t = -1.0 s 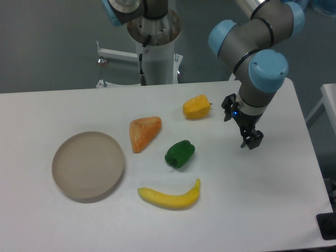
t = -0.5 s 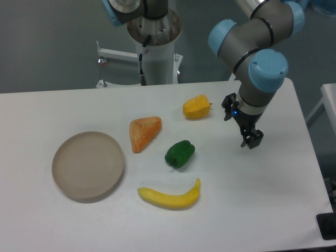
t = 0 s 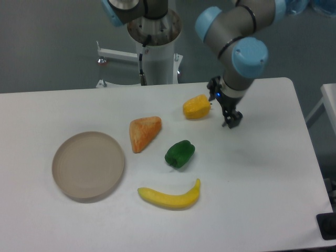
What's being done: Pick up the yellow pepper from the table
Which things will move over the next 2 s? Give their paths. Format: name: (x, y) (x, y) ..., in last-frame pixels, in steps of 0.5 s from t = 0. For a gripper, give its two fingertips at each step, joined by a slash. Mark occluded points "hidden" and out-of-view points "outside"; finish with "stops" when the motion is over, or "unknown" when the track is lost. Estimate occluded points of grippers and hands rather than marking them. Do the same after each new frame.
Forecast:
yellow pepper: (197, 107) (197, 107) (197, 107) (204, 107) (222, 114)
gripper: (227, 127)/(213, 104) (209, 111)/(199, 89) (202, 116)/(192, 95) (205, 113)/(200, 104) (224, 113)/(219, 105)

